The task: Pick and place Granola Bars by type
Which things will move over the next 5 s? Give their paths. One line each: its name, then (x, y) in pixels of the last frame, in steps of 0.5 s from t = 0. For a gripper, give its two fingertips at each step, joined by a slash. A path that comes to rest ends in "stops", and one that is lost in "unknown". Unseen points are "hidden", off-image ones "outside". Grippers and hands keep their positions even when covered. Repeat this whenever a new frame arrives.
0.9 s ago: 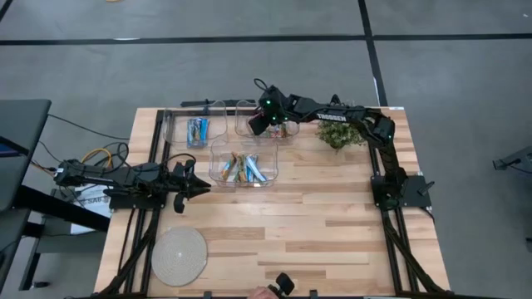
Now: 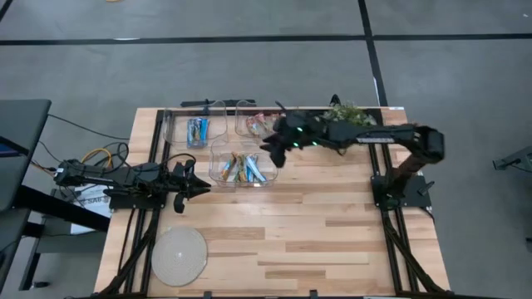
robot's right gripper: (258, 145)/(261, 140) (293, 165)/(294, 160) (315, 181)/(314, 175) (324, 185)/(322, 178) (328, 186)/(327, 179) stops

